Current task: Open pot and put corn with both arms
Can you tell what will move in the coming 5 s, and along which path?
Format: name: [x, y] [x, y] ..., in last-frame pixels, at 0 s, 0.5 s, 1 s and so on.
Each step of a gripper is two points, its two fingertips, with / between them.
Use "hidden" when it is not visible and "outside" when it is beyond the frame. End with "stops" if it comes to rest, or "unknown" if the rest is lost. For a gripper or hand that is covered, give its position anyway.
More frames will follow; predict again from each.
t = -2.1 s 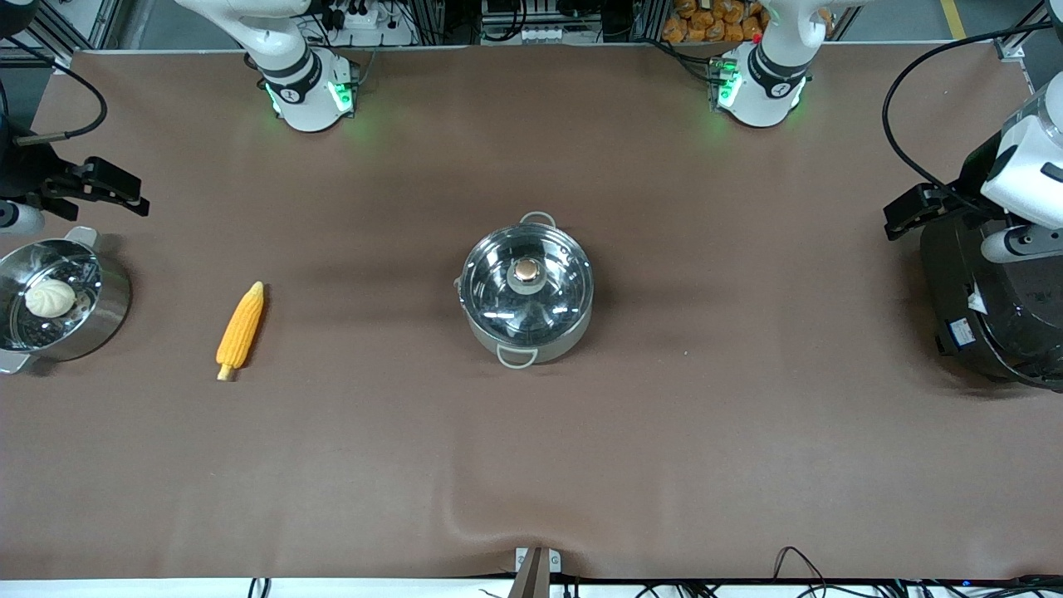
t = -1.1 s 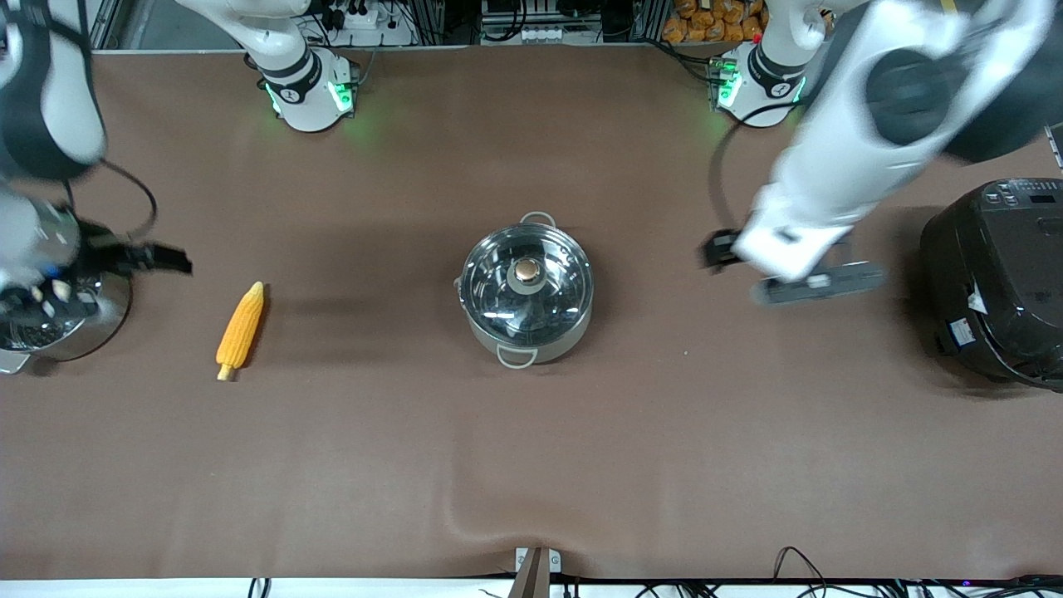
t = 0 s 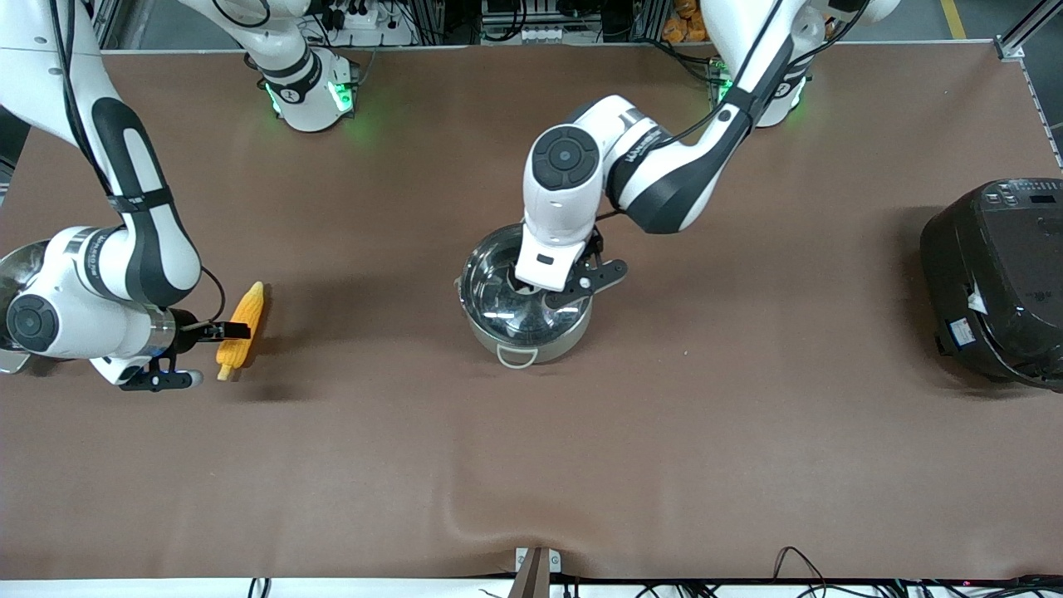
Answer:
yellow corn cob: [241, 329] [242, 329] [243, 328] [248, 322] [266, 306] [297, 301] [348, 288] [400, 276] [452, 269] [504, 286] [512, 289]
glass pot lid with knob: [527, 282] [527, 282] [527, 282] [527, 282] [527, 282] [527, 282] [586, 281] [646, 280] [711, 278] [786, 276] [765, 295]
robot's left gripper: [530, 286]/[576, 264] [515, 290]/[559, 267] [510, 288]/[552, 267] [515, 287]/[547, 271] [514, 285]/[544, 270] [515, 282]/[538, 271] [515, 283]/[538, 271] [579, 276]/[607, 264] [707, 276]/[738, 268] [790, 279]/[819, 274] [759, 294]/[785, 291]
robot's right gripper: [202, 336]/[245, 334] [216, 339]/[257, 337] [233, 338]/[260, 337] [241, 330]/[259, 327] [261, 317]/[280, 312] [292, 312]/[312, 308] [300, 310]/[320, 309] [337, 300]/[357, 301] [456, 275]/[476, 271] [495, 295]/[513, 290] [501, 300]/[520, 296]

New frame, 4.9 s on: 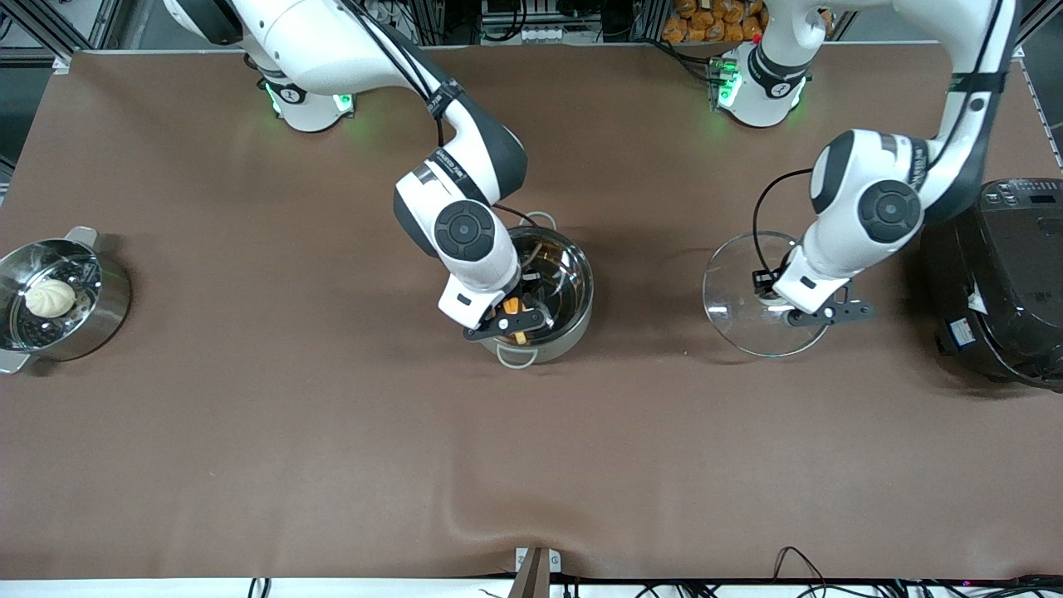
robot's left gripper: [763, 293]/[789, 289] [748, 295]/[772, 293] [749, 301]/[772, 298] [754, 304]/[782, 299] [771, 307]/[817, 298] [811, 295]/[867, 283] [842, 278]/[903, 263] [857, 278]/[923, 263] [905, 237]/[977, 220] [894, 232]/[964, 218] [900, 219]/[971, 209]
robot's right gripper: [500, 300]/[518, 296] [502, 299]/[535, 293] [475, 307]/[523, 302] [347, 323]/[400, 313] [235, 317]/[283, 304] [192, 292]/[244, 281] [106, 237]/[168, 227] [83, 225]/[148, 216] [60, 220]/[127, 215] stops

